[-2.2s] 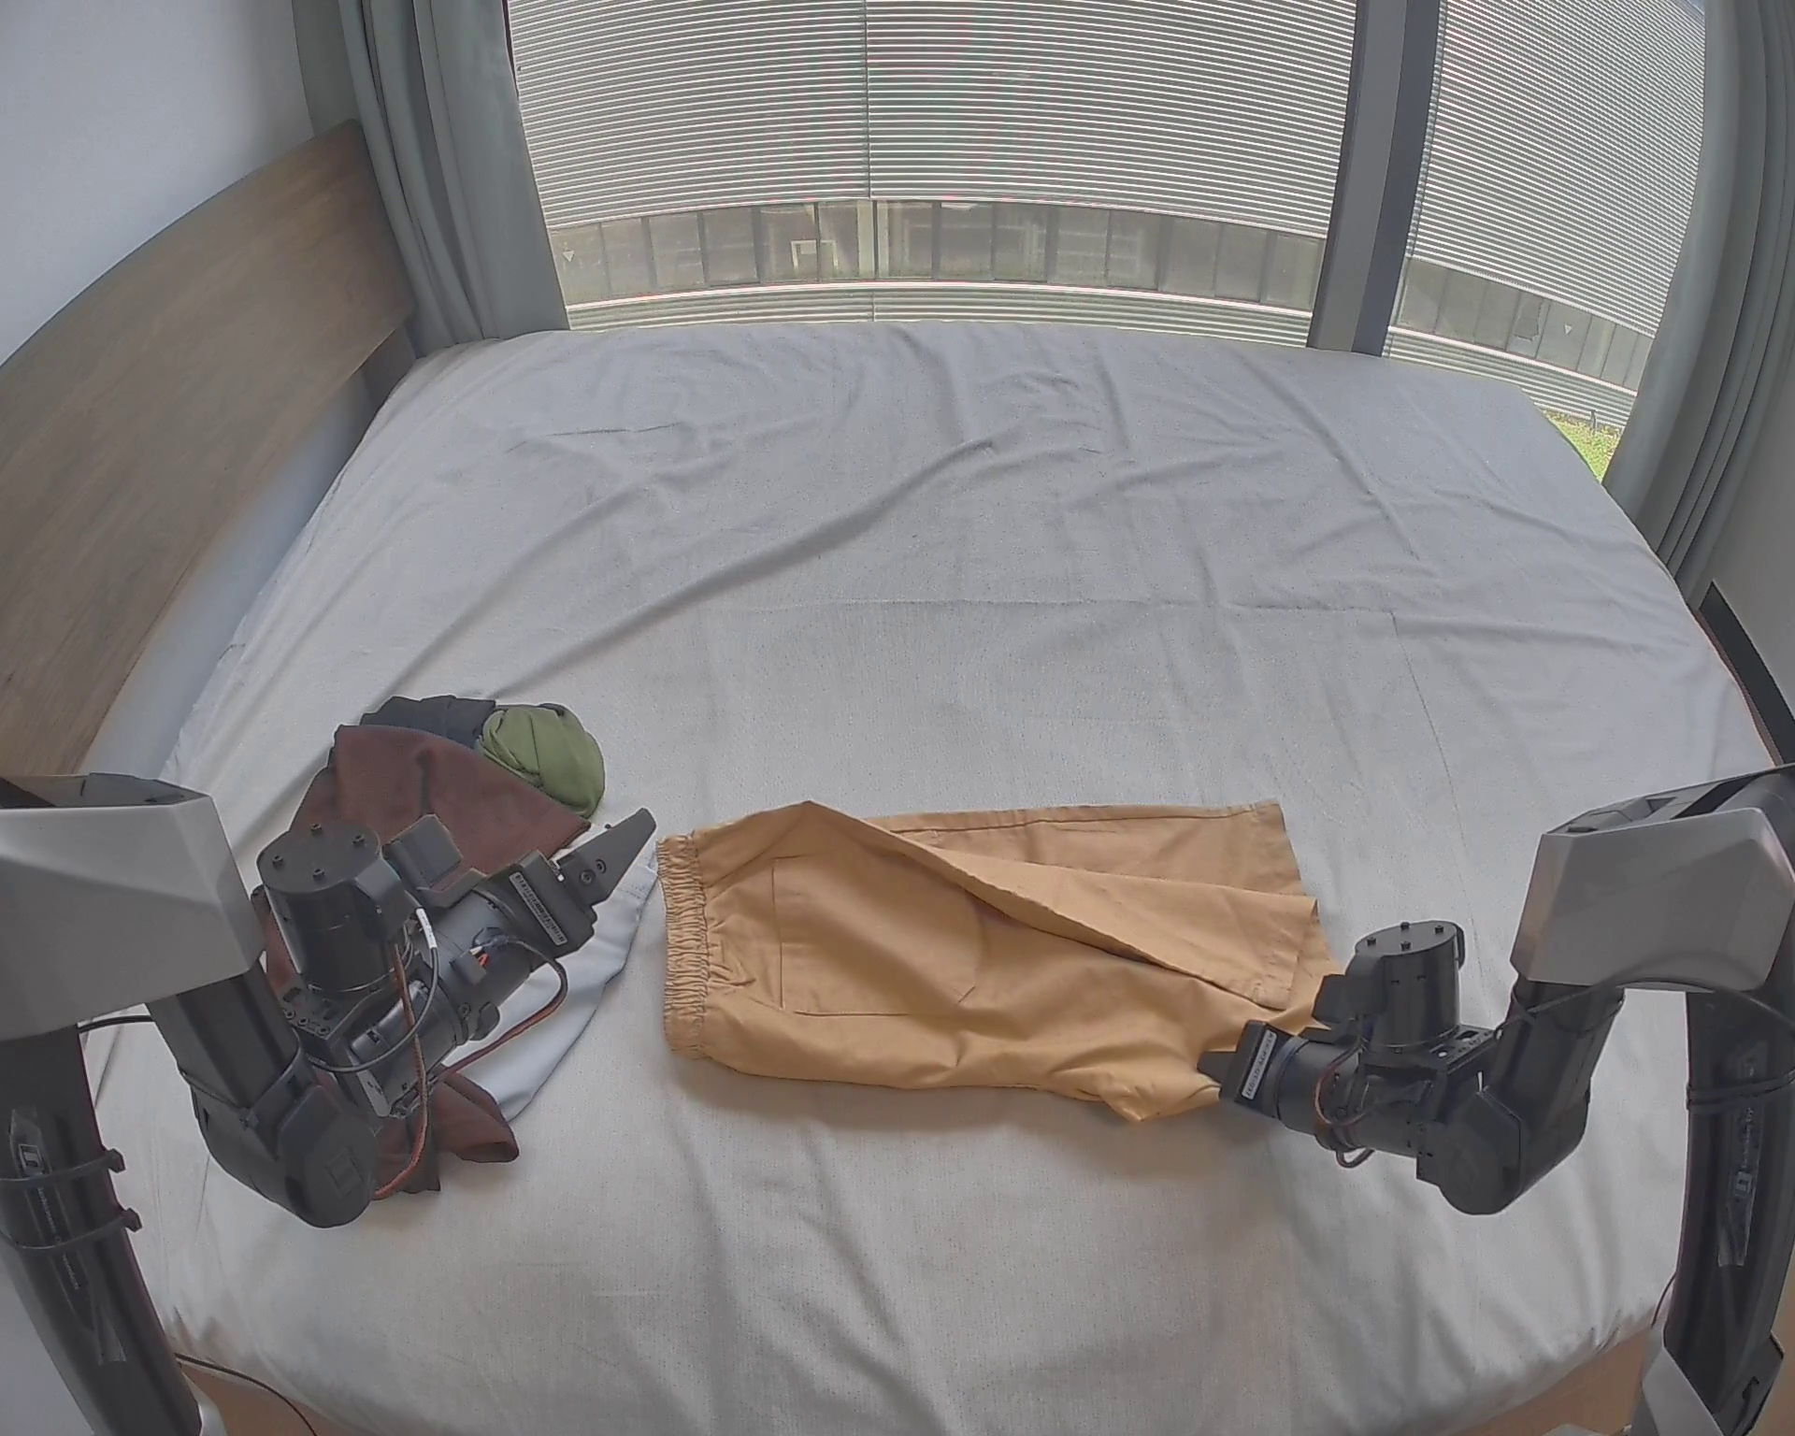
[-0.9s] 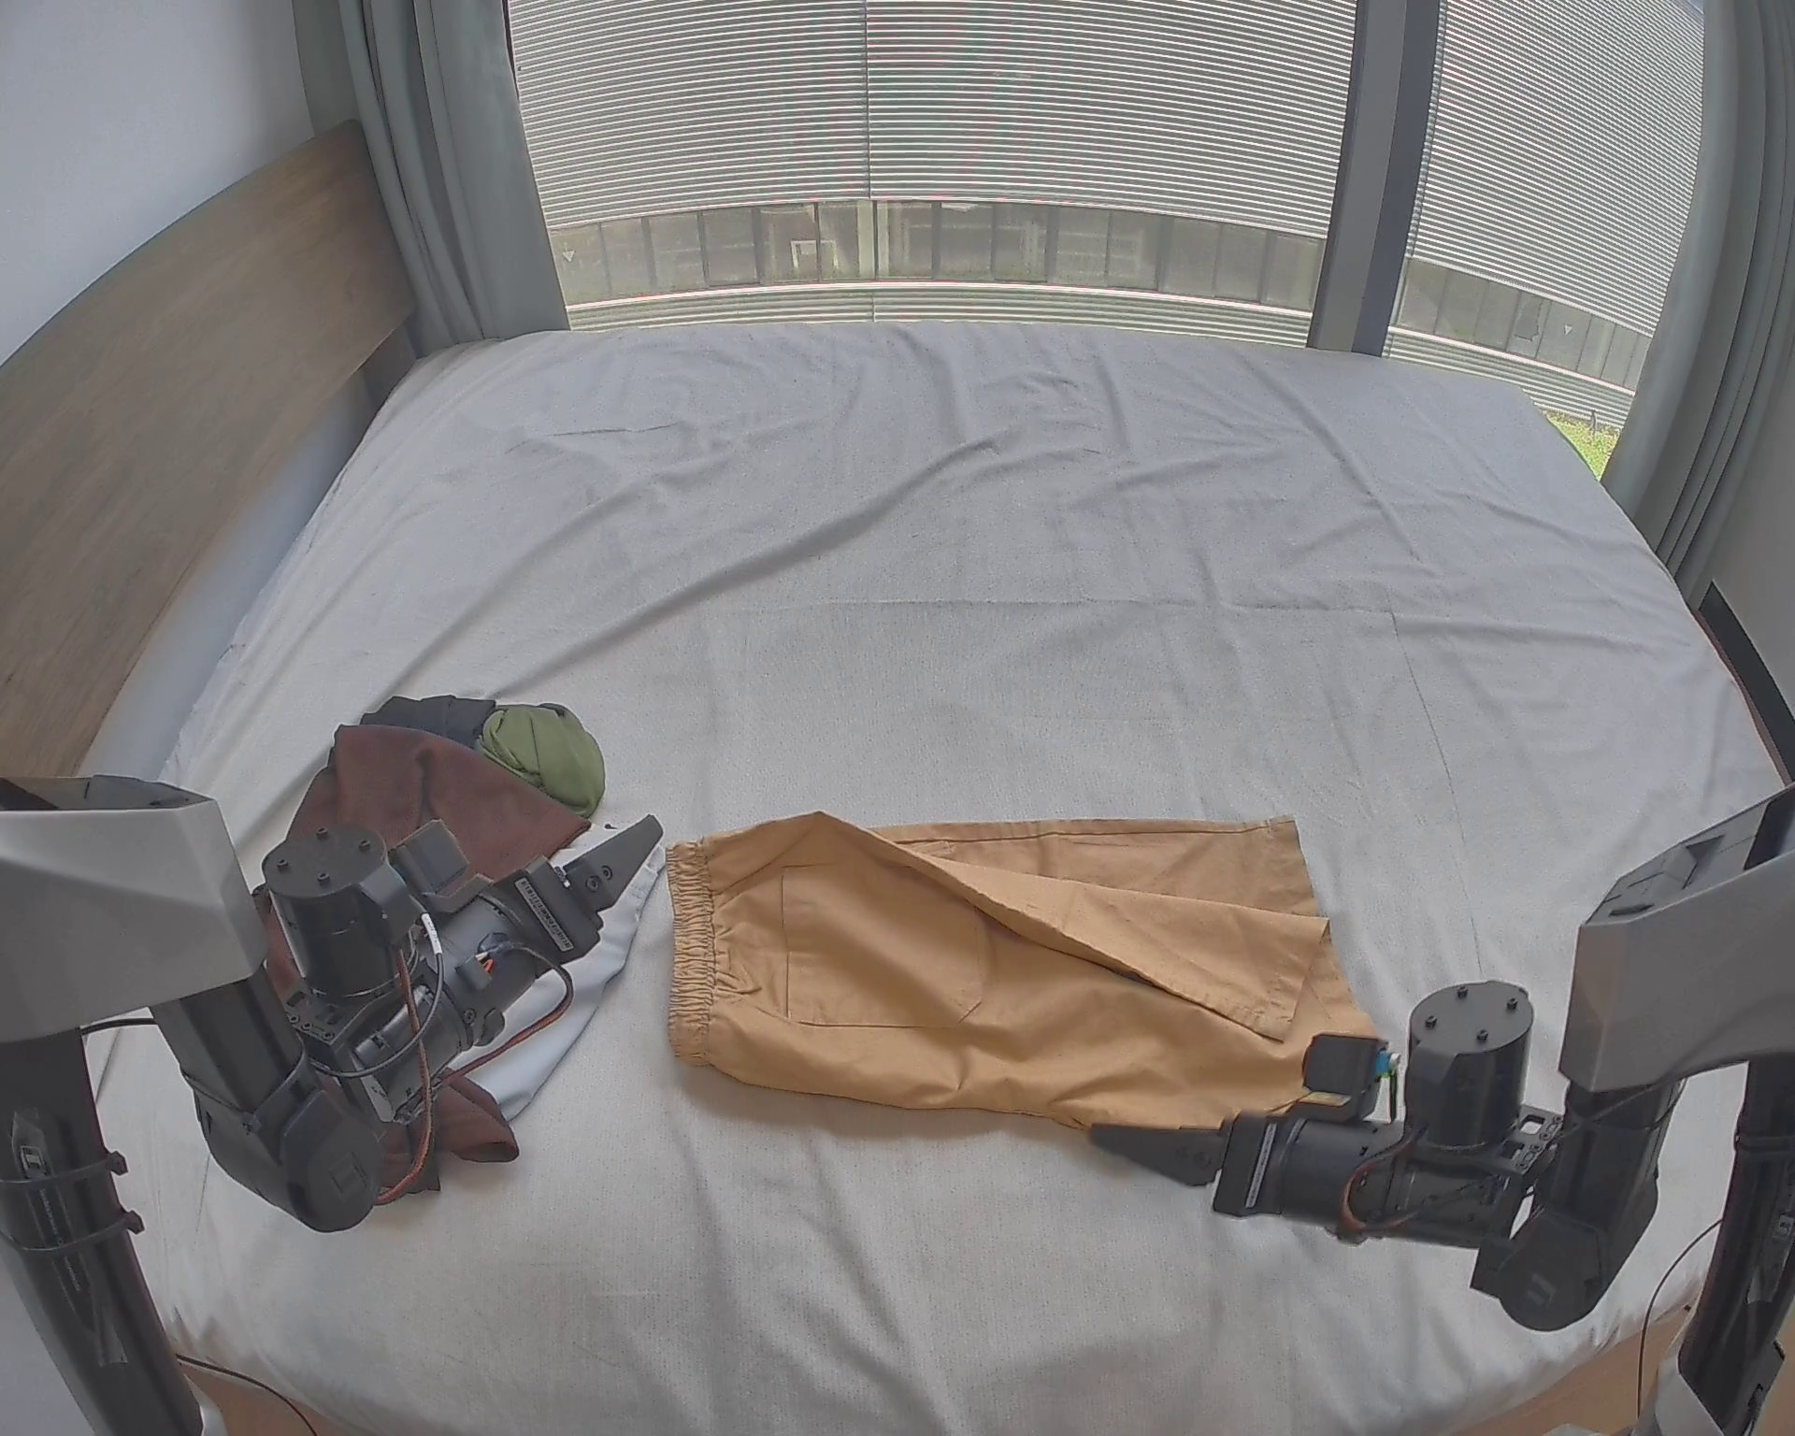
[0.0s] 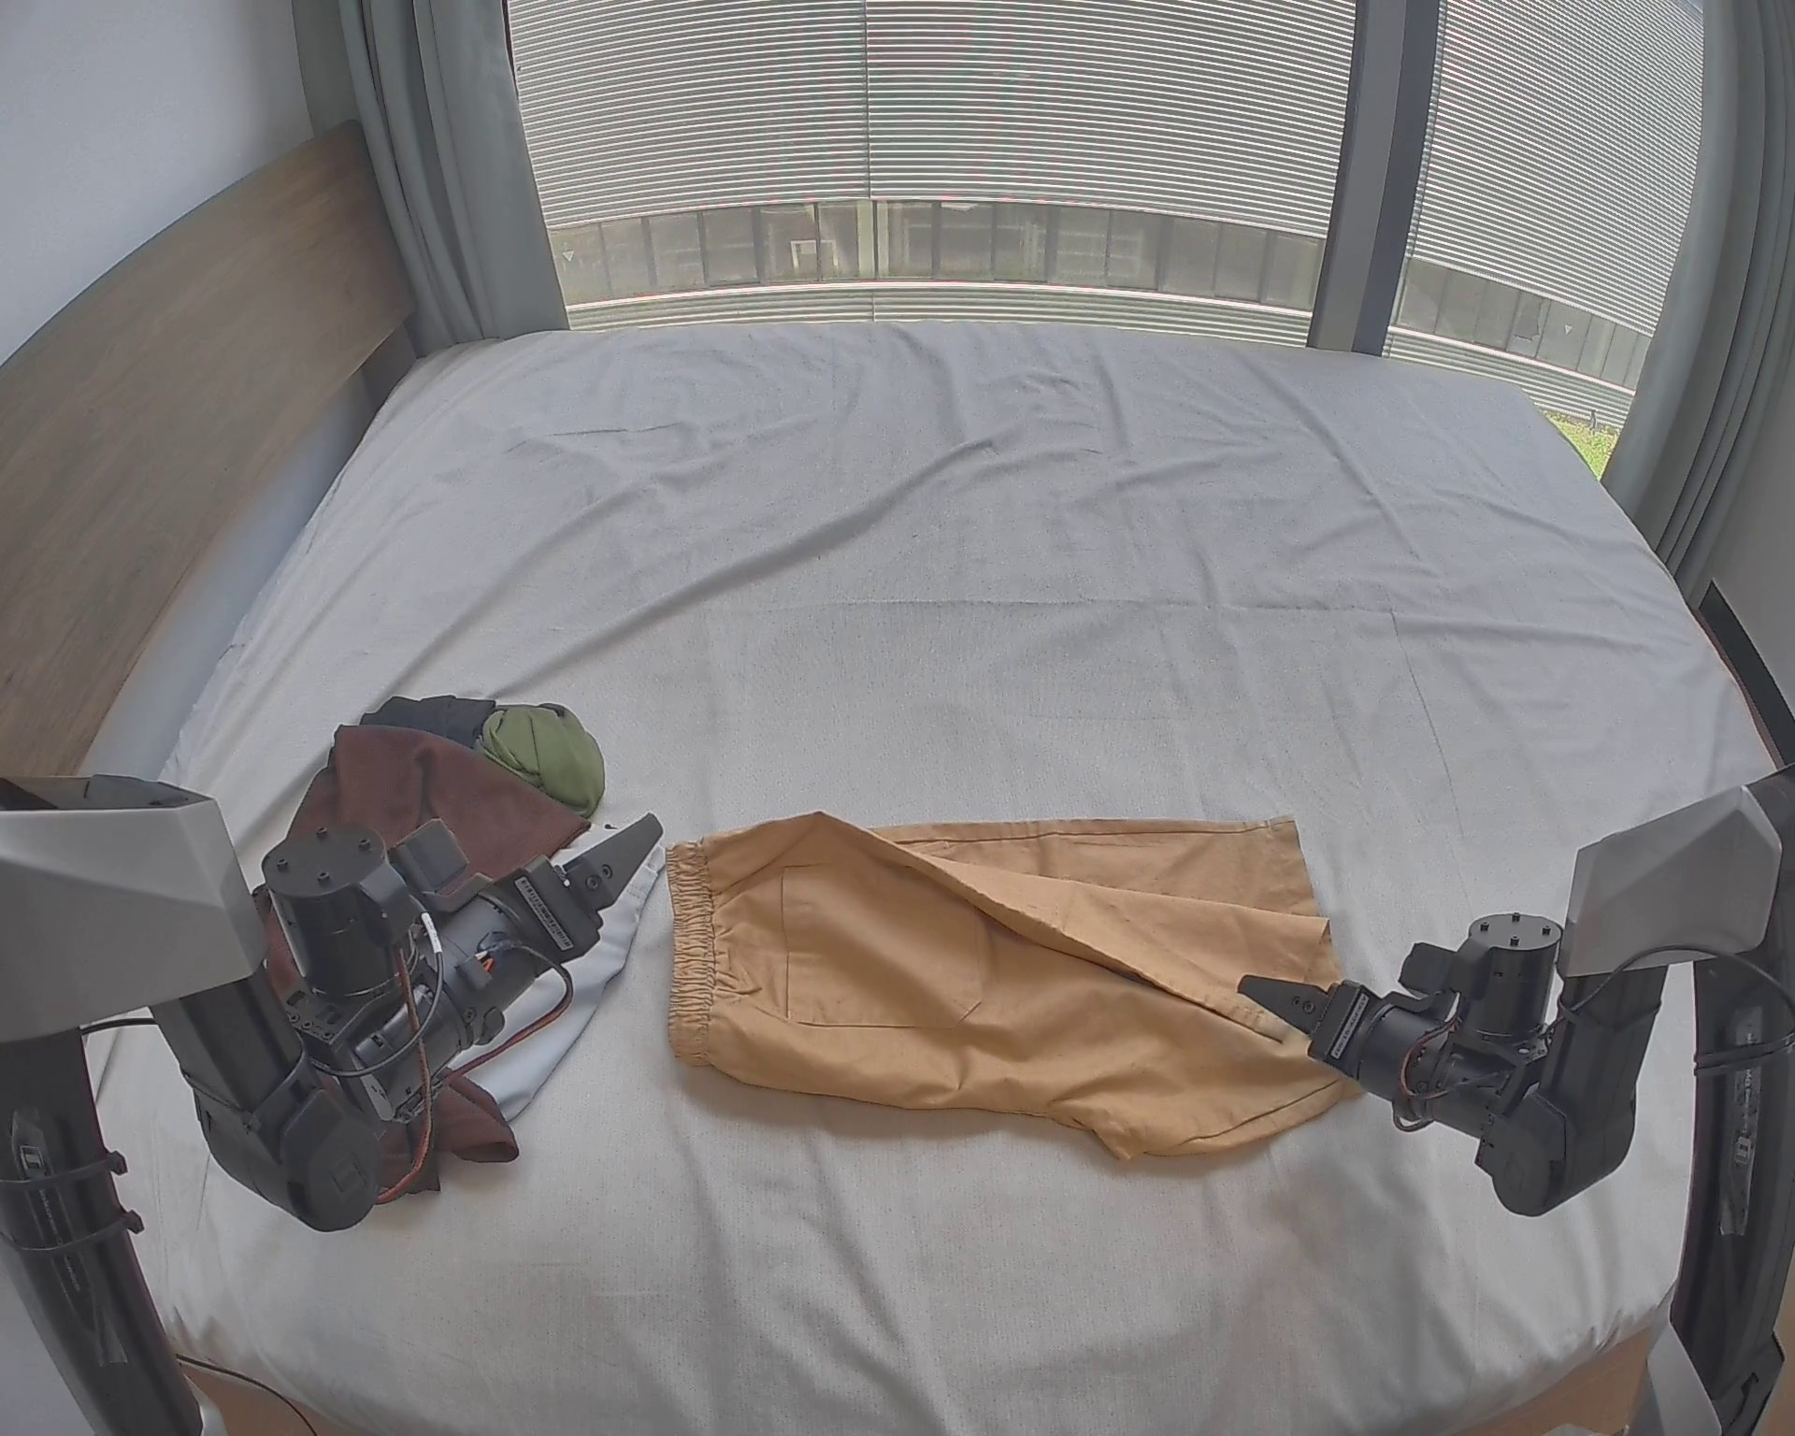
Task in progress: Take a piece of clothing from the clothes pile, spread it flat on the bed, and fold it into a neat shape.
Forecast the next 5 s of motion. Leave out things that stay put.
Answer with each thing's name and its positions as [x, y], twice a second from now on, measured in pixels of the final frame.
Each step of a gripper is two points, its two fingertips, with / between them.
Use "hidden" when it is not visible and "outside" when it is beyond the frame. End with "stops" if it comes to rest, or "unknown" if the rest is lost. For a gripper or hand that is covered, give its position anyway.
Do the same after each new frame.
robot's left gripper: [560, 869]/[651, 824] [558, 868]/[649, 823] [556, 866]/[647, 820] [556, 867]/[646, 821] [556, 869]/[647, 823] [559, 879]/[650, 834] [568, 917]/[660, 875] [606, 994]/[699, 958] [643, 1015]/[732, 979] [674, 1036]/[760, 998] [714, 1024]/[799, 983]
robot's right gripper: [1248, 975]/[1314, 1015] [1226, 983]/[1294, 1024] [1256, 980]/[1260, 982] [1267, 857]/[1270, 860] [1268, 813]/[1270, 816] [1270, 748]/[1315, 812] [1271, 759]/[1317, 822] [1240, 745]/[1297, 798] stops

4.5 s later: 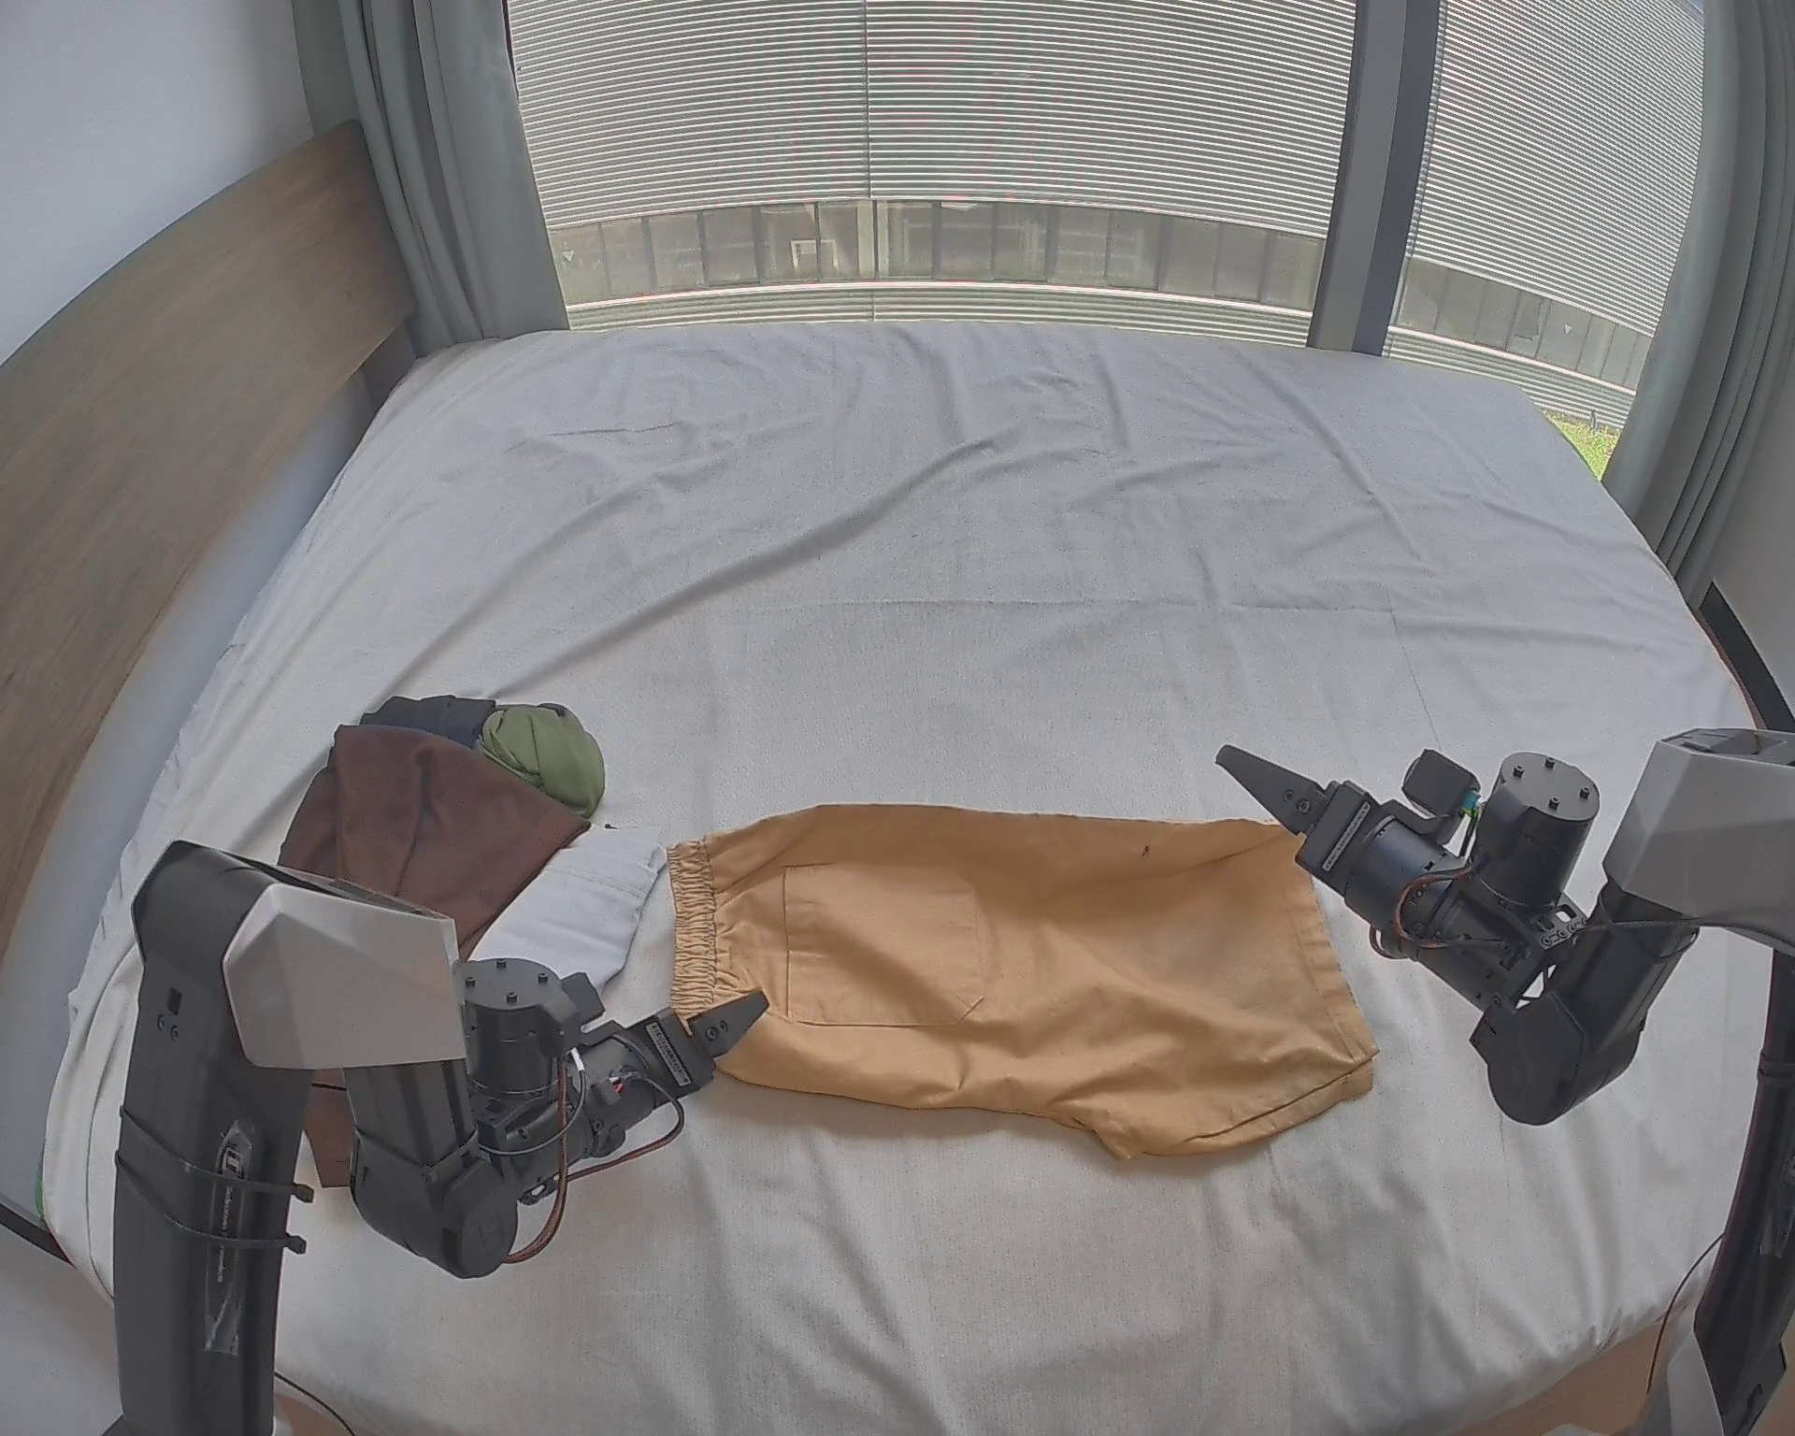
tan shorts: [1021, 973] [1021, 971] [1021, 970] [1002, 971] [956, 973] [910, 976] [851, 978] [888, 986] [933, 984] [970, 982] [1001, 986]
robot's left gripper: [674, 1036]/[760, 998] [714, 1024]/[799, 983] [711, 990]/[791, 942] [727, 974]/[750, 959] [711, 954]/[719, 949] [593, 944]/[601, 939] [515, 935]/[522, 929] [618, 921]/[626, 916] [744, 896]/[754, 892] [853, 894]/[864, 890] [944, 905]/[955, 903]
robot's right gripper: [1229, 747]/[1289, 795] [1229, 746]/[1289, 794] [1228, 749]/[1288, 797] [1226, 755]/[1287, 802] [1219, 763]/[1280, 810] [1179, 817]/[1246, 856] [1157, 843]/[1227, 878] [1149, 857]/[1220, 890] [1151, 853]/[1221, 887] [1165, 832]/[1234, 868] [1176, 818]/[1245, 856]

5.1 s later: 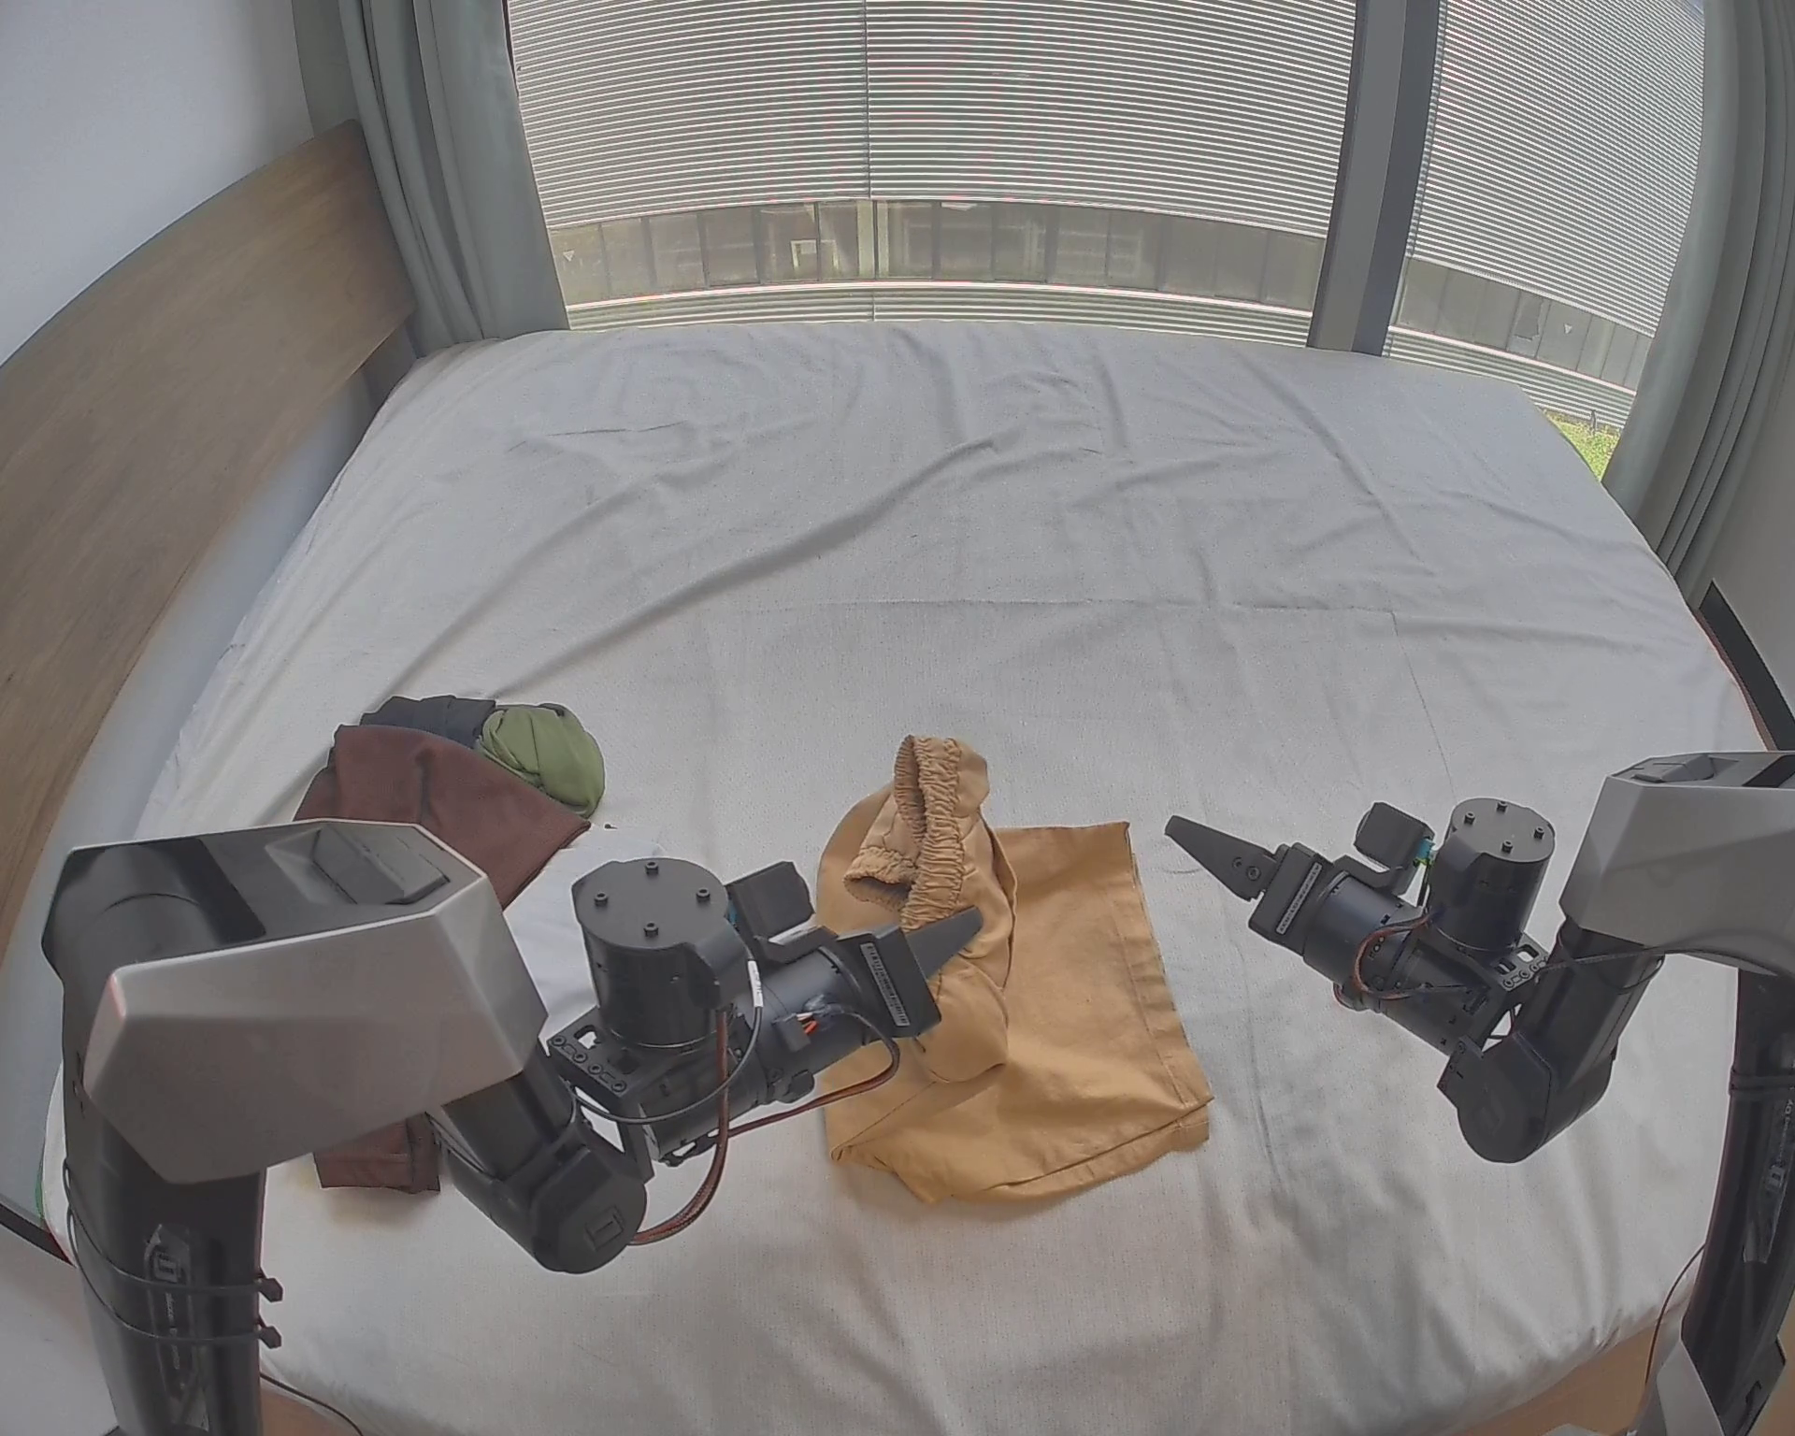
robot's left gripper: [961, 914]/[972, 912] [1033, 922]/[1044, 919] [1027, 960]/[1038, 958] [989, 971]/[1071, 955] [894, 967]/[1001, 945] [737, 948]/[839, 923] [603, 778]/[695, 745] [572, 854]/[673, 856] [577, 872]/[677, 876] stops
robot's right gripper: [1178, 817]/[1246, 855] [1188, 811]/[1255, 850] [1189, 810]/[1256, 848] [1190, 808]/[1257, 847] [1201, 826]/[1269, 864] [1191, 925]/[1271, 945] [1185, 936]/[1266, 955] [1196, 1000]/[1281, 1009] [1154, 1077]/[1241, 1085] [1103, 1084]/[1188, 1098] [1096, 1087]/[1172, 1100]

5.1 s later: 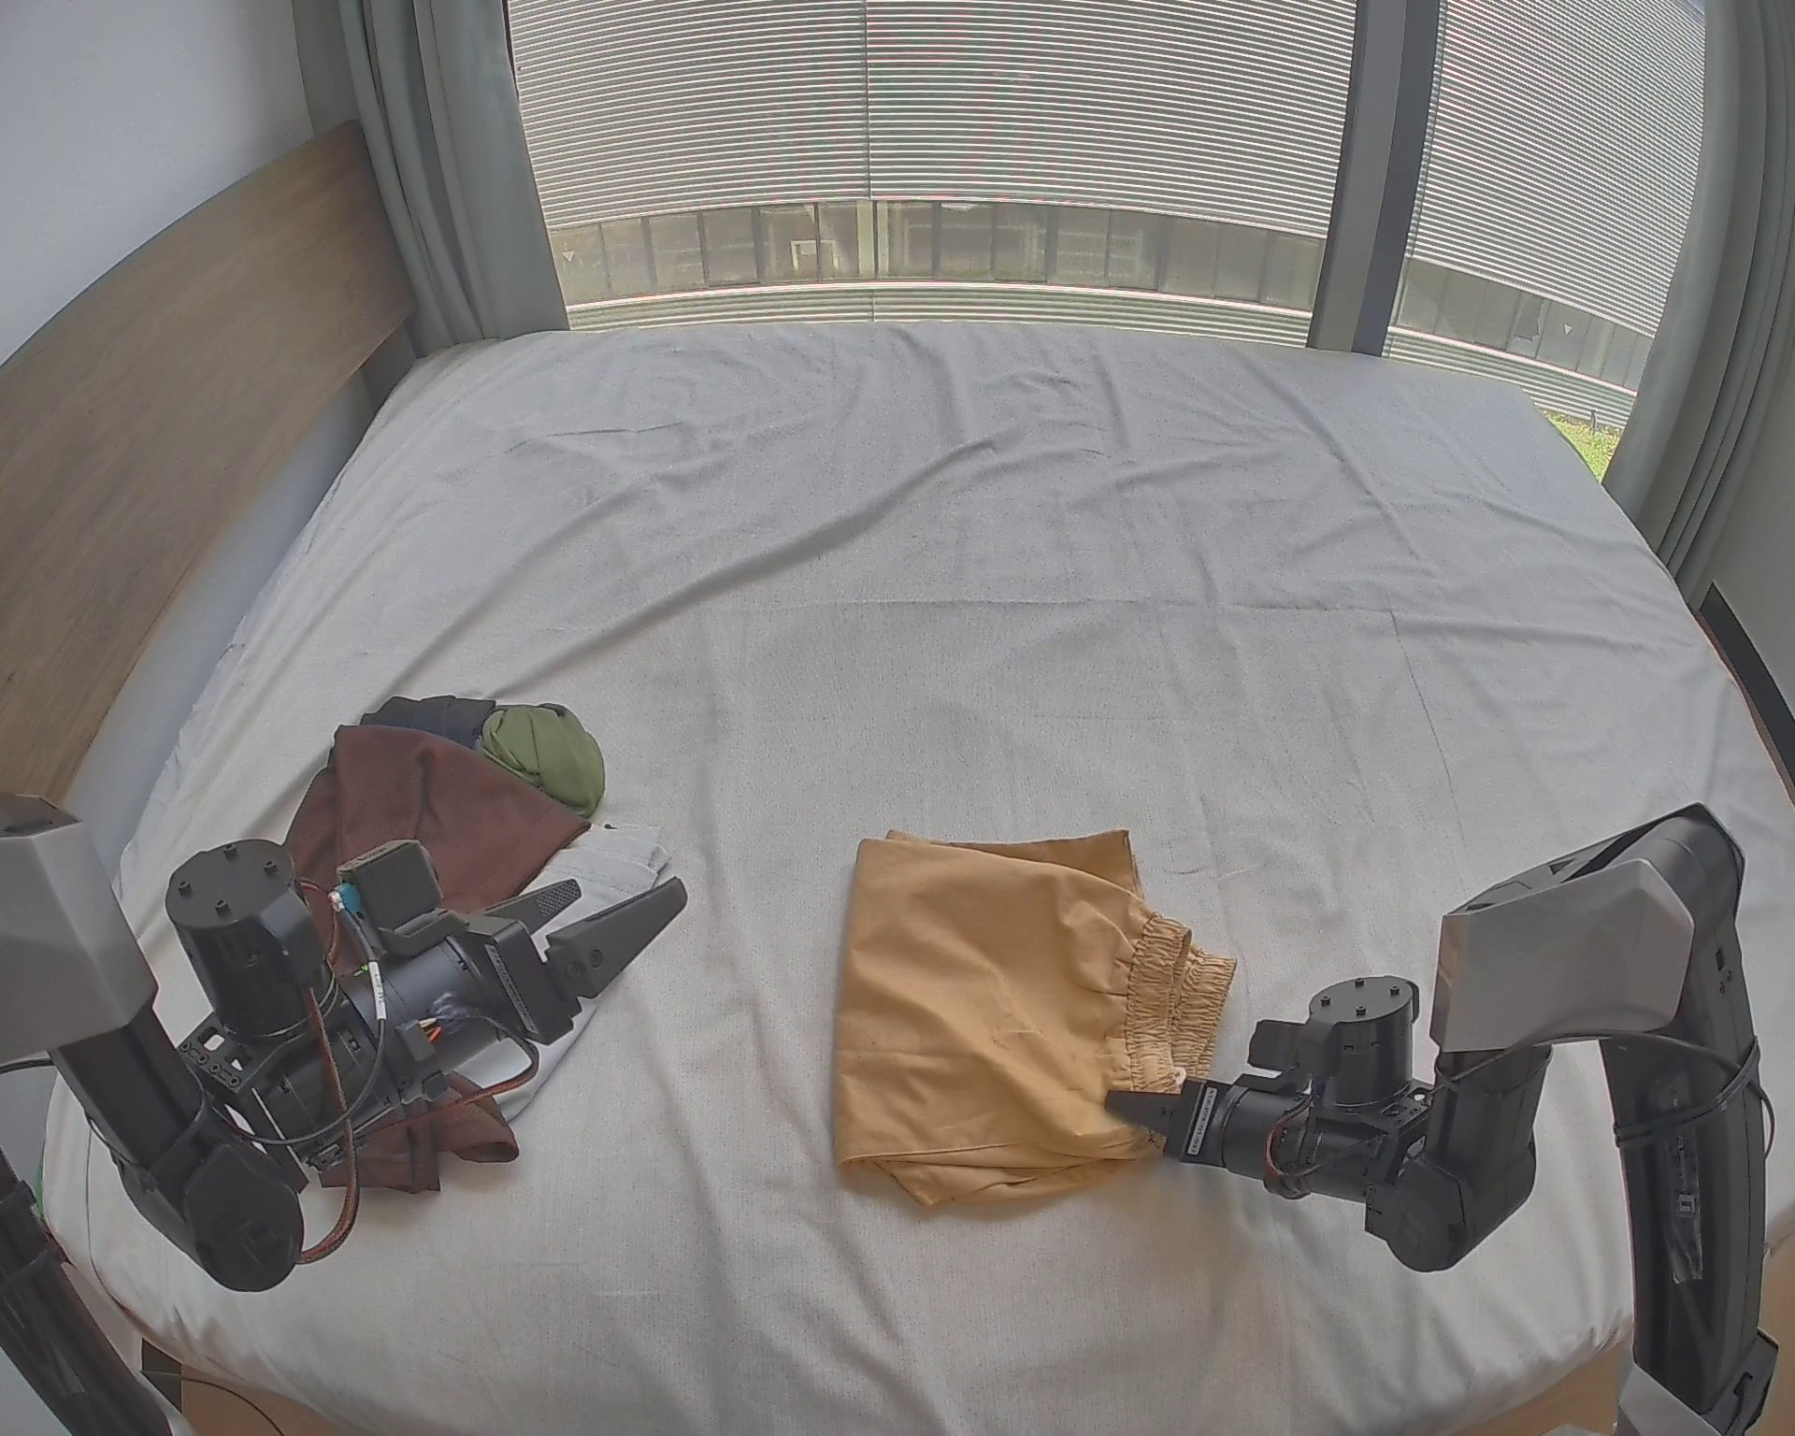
tan shorts: [1021, 1015] [1011, 1000] [1001, 965] [988, 918] [979, 835] [962, 728] [940, 657] [919, 621] [920, 661] [951, 785] [964, 795]
robot's left gripper: [574, 884]/[675, 889] [540, 910]/[644, 929] [526, 938]/[627, 963] [527, 955]/[627, 981] [524, 978]/[623, 1006] stops
robot's right gripper: [1110, 1088]/[1159, 1097] [1107, 1049]/[1123, 1053] [1093, 950]/[1106, 954] [1071, 860]/[1083, 864] [1055, 761]/[1065, 767] [1016, 625]/[1028, 636] [991, 559]/[1003, 571] [961, 515]/[974, 527] [971, 584]/[983, 592] [1028, 760]/[1040, 766] [1039, 795]/[1074, 811]

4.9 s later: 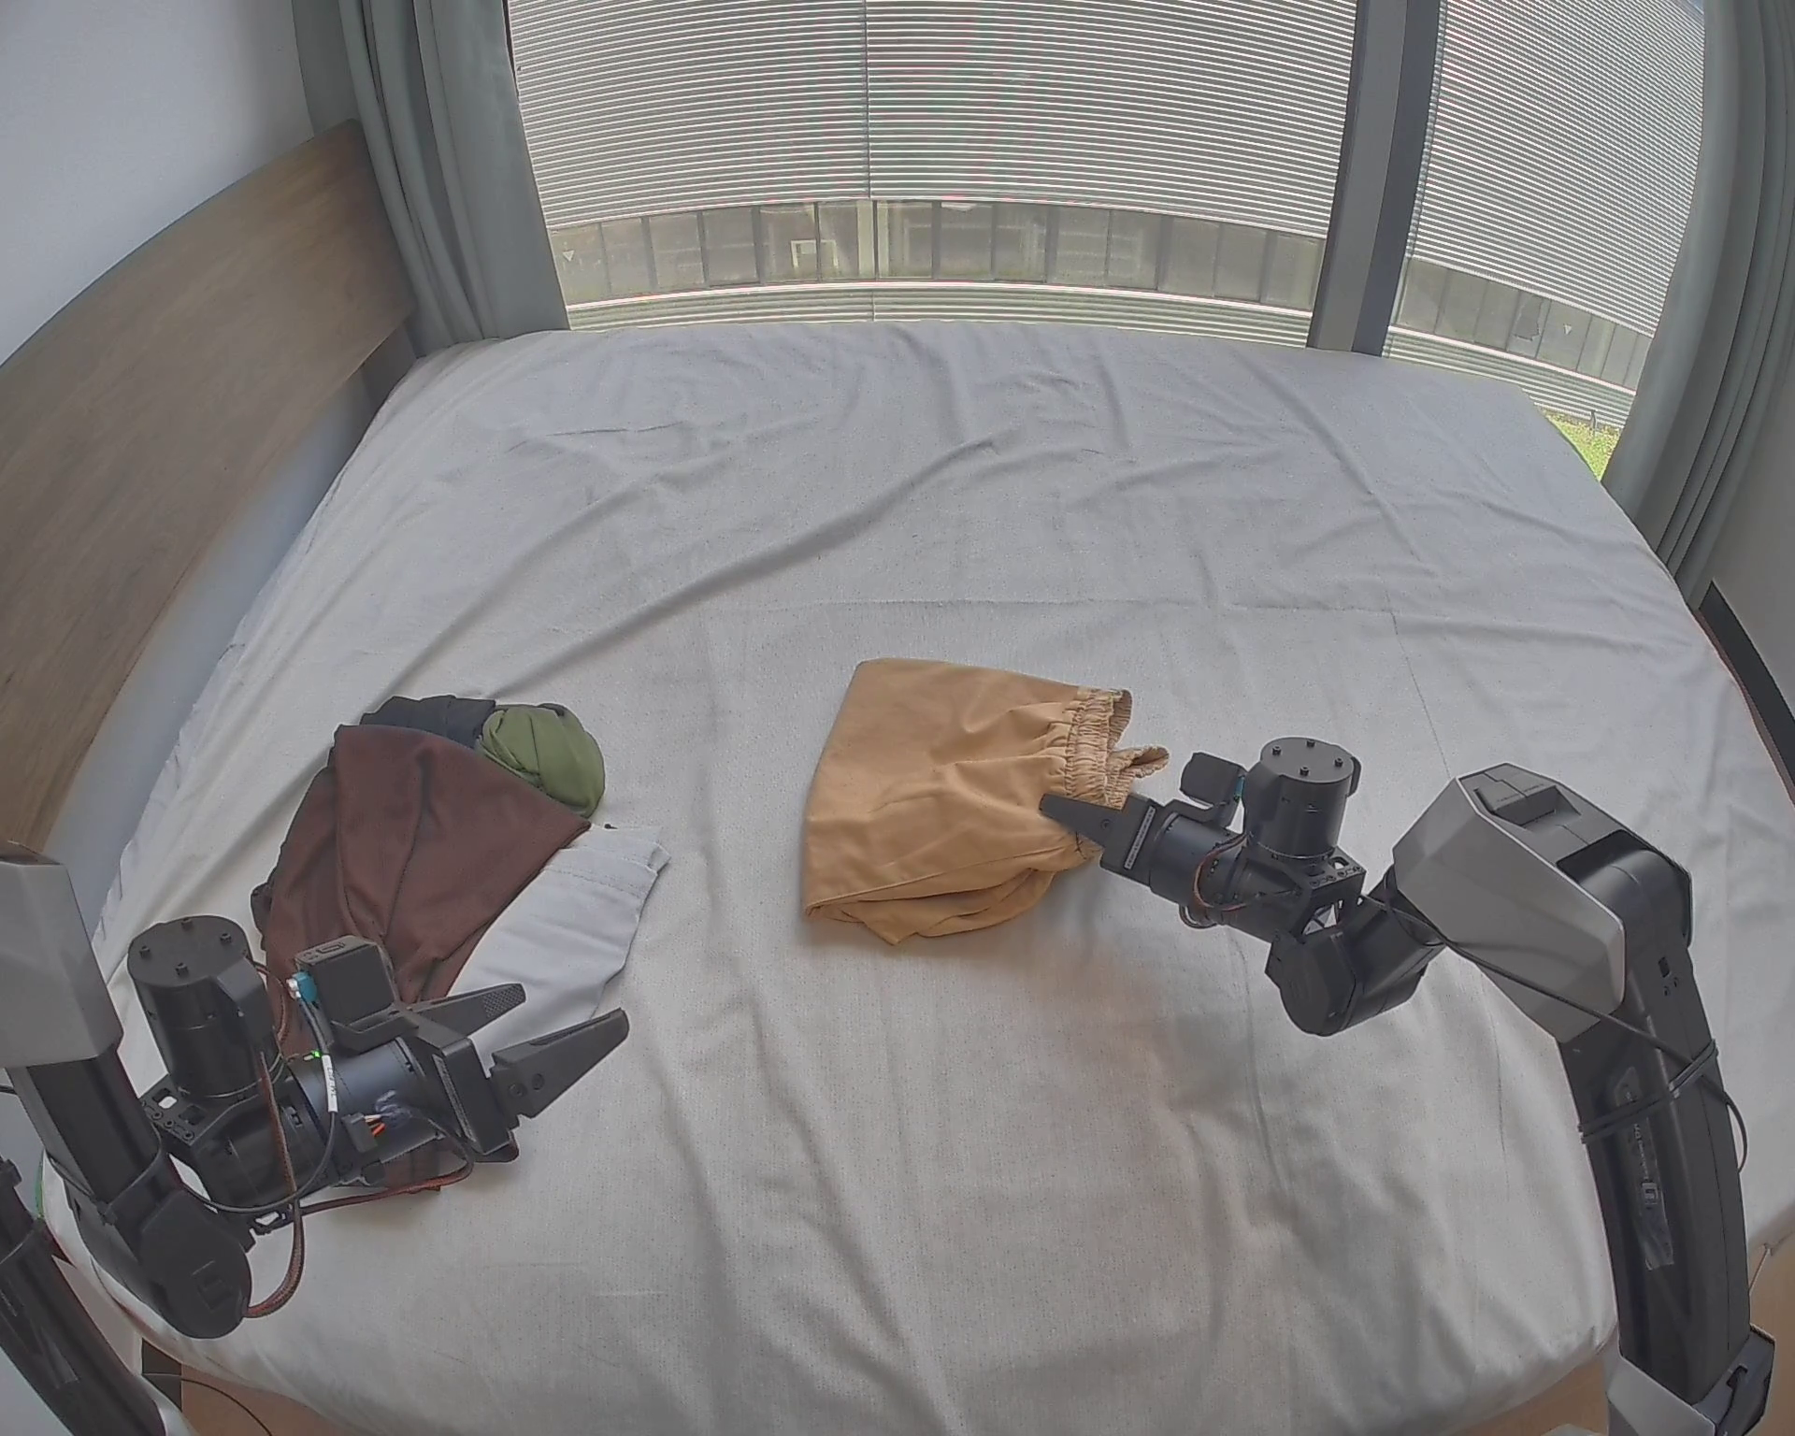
robot's left gripper: [521, 988]/[619, 1019] [520, 986]/[618, 1017] [518, 982]/[617, 1012] [520, 981]/[618, 1012] [521, 985]/[619, 1016] [531, 967]/[617, 998] [440, 849]/[421, 888] [241, 1006]/[94, 1176] [159, 1282]/outside [55, 1186]/[96, 1422] [60, 1161]/[190, 1246]
robot's right gripper: [1049, 794]/[1066, 802] [1015, 912]/[1087, 927] [859, 944]/[946, 936] [928, 761]/[1003, 774] [981, 830]/[1053, 845] [1002, 781]/[1076, 797] [1205, 660]/[1267, 670] [1685, 719]/[1671, 686] [1775, 1117]/outside [1713, 1174]/[1791, 1115] [1704, 1186]/[1793, 1128]

